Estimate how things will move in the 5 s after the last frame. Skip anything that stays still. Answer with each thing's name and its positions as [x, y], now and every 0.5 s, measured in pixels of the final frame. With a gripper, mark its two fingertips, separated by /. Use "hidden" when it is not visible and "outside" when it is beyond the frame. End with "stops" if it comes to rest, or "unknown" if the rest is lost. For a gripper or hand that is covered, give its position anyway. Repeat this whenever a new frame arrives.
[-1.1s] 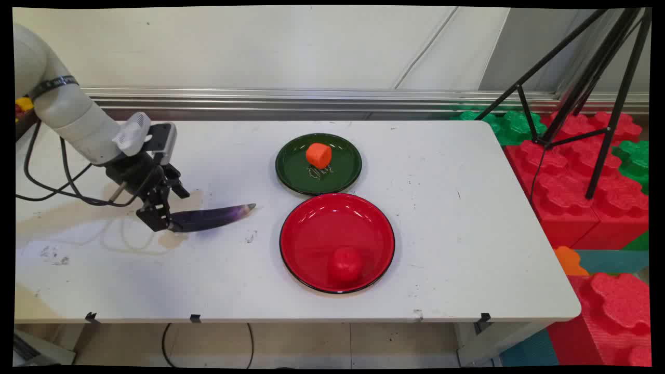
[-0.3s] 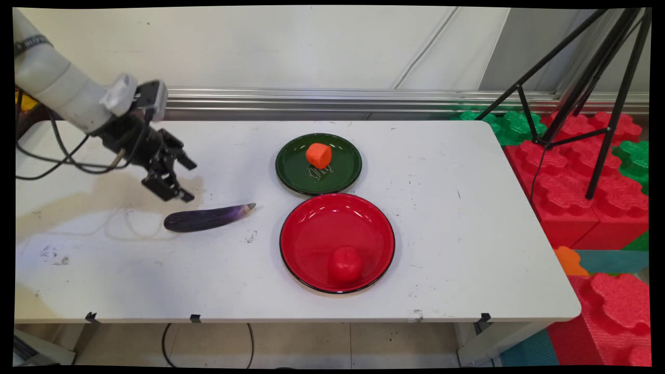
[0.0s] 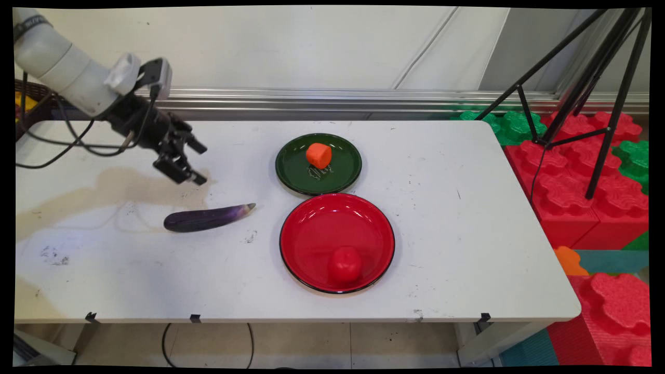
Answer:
orange carrot piece: [319, 156] [319, 156] [319, 156] [319, 156] [319, 156] [319, 156] [320, 156] [321, 156] [319, 152] [305, 145] [278, 146]
black robot gripper: [204, 182]/[205, 150] [239, 158]/[236, 129] [268, 151]/[263, 123] [289, 157]/[283, 130] [303, 162]/[297, 137] [315, 166]/[309, 143] [323, 167]/[316, 145] [326, 167]/[319, 147] [323, 163]/[318, 145] [307, 156]/[303, 138] [278, 158]/[276, 138]

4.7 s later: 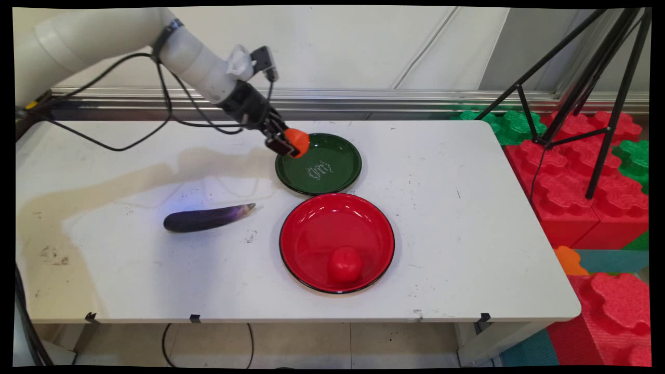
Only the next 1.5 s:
orange carrot piece: [296, 142] [261, 149] [237, 159] [226, 172]
black robot gripper: [297, 154]/[294, 135] [262, 161]/[261, 141] [236, 170]/[237, 150] [225, 183]/[227, 163]

